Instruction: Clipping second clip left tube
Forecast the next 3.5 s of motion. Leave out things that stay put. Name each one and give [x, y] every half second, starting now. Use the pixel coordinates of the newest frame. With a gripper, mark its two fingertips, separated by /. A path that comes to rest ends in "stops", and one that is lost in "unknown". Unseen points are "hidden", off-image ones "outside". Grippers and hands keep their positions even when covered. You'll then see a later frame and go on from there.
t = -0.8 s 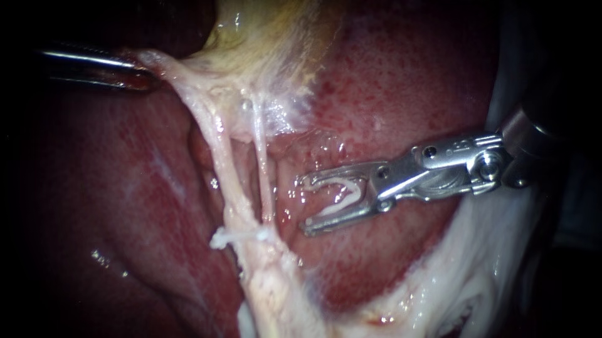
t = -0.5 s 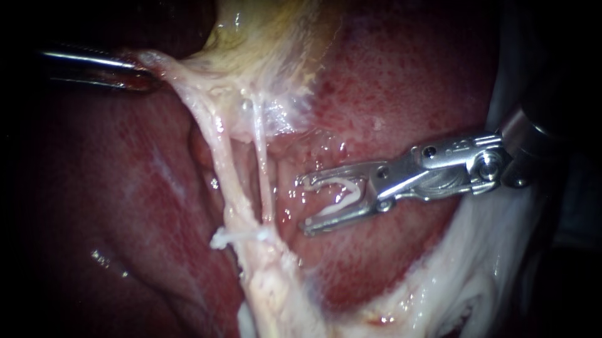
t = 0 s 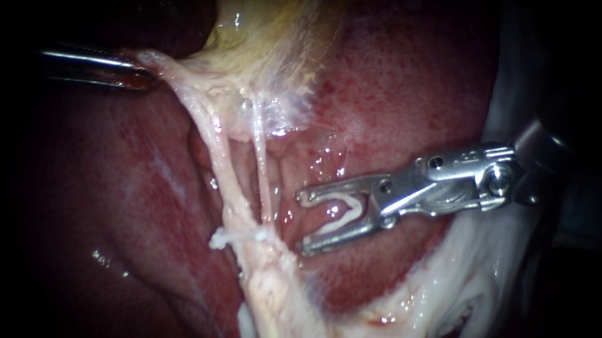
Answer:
white surgical clip: [334, 215] [305, 213] [285, 213] [261, 216] [237, 224] [226, 239] [225, 244] [224, 248]
white locking clip: [239, 236] [239, 236] [239, 236] [238, 238] [234, 243] [230, 258] [229, 261] [229, 263]
thick pale tissue tube: [225, 171] [225, 171] [225, 171] [224, 172] [222, 174] [218, 183] stops
right gripper: [297, 197]/[300, 249] [267, 196]/[266, 247] [250, 197]/[247, 244] [227, 202]/[222, 245] [201, 212]/[195, 252] [188, 226]/[182, 267] [186, 239]/[184, 262] [183, 249]/[184, 259]

